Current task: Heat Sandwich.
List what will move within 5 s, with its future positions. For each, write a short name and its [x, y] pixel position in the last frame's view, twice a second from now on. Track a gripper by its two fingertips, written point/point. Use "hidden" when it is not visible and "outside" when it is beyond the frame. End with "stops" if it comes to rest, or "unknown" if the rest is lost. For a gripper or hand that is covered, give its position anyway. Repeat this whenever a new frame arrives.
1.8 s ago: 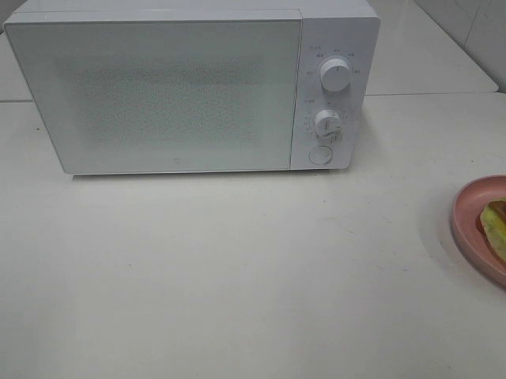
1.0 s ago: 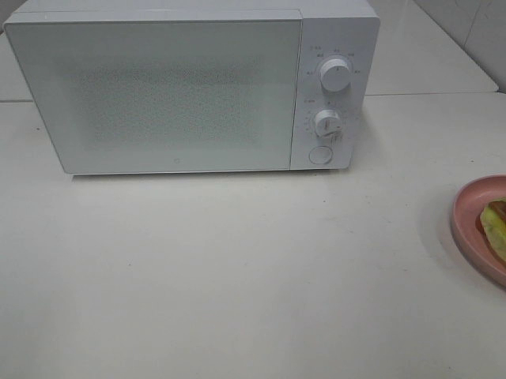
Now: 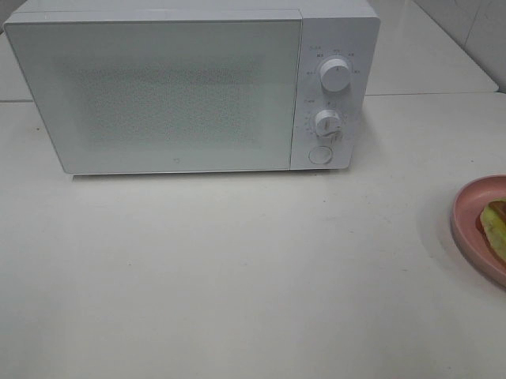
black robot gripper: outside outside outside [459, 87]/[463, 85] [412, 107]/[418, 105] [371, 136]/[377, 134] [345, 160]/[352, 158] [349, 162]/[354, 163] [363, 158]/[364, 163] [363, 169]/[364, 174] [354, 182]/[355, 187]

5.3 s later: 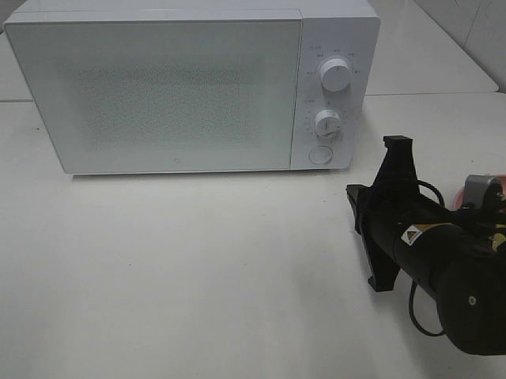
white microwave door: [158, 95] [158, 95] [158, 95] [158, 95] [158, 95] [158, 95] [158, 95] [138, 134] [101, 174] [85, 186] [84, 186]
black robot gripper: [348, 186]/[349, 192] [328, 180]/[328, 186] [324, 168]/[324, 173] [320, 156]/[320, 161] [319, 152]/[319, 158] [318, 151]/[318, 157] [317, 150]/[317, 156] [316, 151]/[316, 156] [316, 150]/[316, 156] [317, 149]/[317, 154] [318, 147]/[318, 152]

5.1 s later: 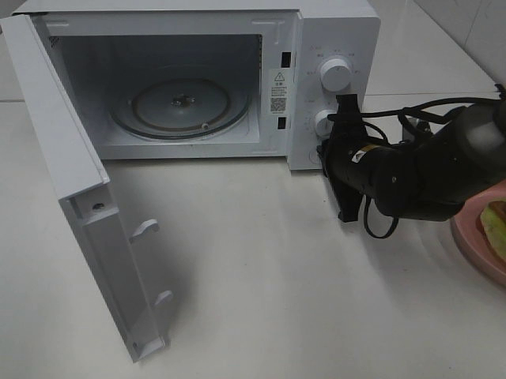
black robot gripper: [319, 146]/[319, 152] [317, 165]/[317, 170] [322, 191]/[324, 195] [375, 231]/[379, 233] [436, 254]/[446, 252] [440, 227]/[468, 220] [443, 228]/[482, 218] [444, 247]/[492, 234] [435, 258]/[497, 240] [434, 266]/[498, 248] [447, 268]/[490, 252]

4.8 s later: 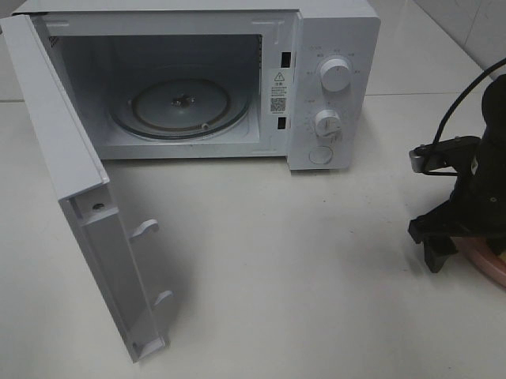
pink plate with sandwich: [492, 229] [492, 229] [492, 229] [492, 229] [500, 223] [502, 226] [500, 233] [494, 239] [478, 240] [440, 231] [387, 214]
black robot gripper: [434, 271]/[498, 253] [466, 263]/[477, 252] [466, 263]/[477, 252] [467, 263]/[478, 252] [482, 257]/[490, 246] [485, 271]/[492, 260] [487, 288]/[493, 277] [483, 304]/[488, 292] [474, 307]/[477, 294] [456, 298]/[459, 284] [423, 278]/[426, 265]

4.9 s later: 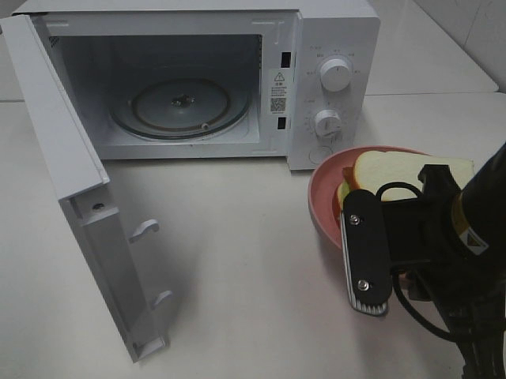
pink plate with sandwich: [392, 215] [357, 209] [334, 207] [306, 222] [299, 216] [278, 199] [245, 184] [220, 168] [203, 157] [196, 148] [186, 133]
black robot gripper: [427, 280]/[430, 267] [402, 269]/[404, 256] [388, 264]/[389, 250] [372, 271]/[373, 256] [369, 259]/[369, 246] [342, 240]/[342, 227] [306, 221]/[306, 208] [275, 201]/[275, 189] [256, 188]/[256, 177] [242, 178]/[242, 168] [227, 162]/[227, 152]

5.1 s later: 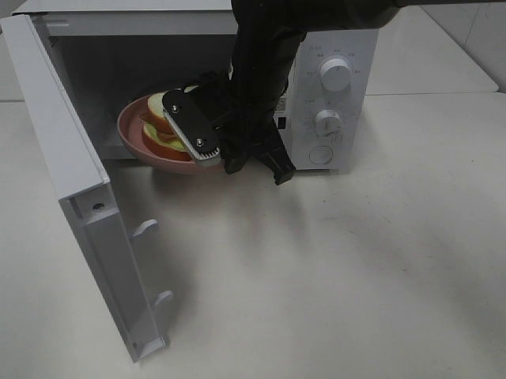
pink plate with sandwich: [185, 131] [186, 118] [187, 110] stops
black robot gripper: [225, 159]/[225, 150] [218, 147]/[218, 138] [211, 139]/[211, 130] [206, 139]/[206, 130] [209, 138]/[209, 125] [208, 145]/[208, 114] [212, 153]/[212, 108] [222, 161]/[222, 107] [234, 171]/[235, 110] [262, 191]/[264, 124] [294, 212]/[298, 141]

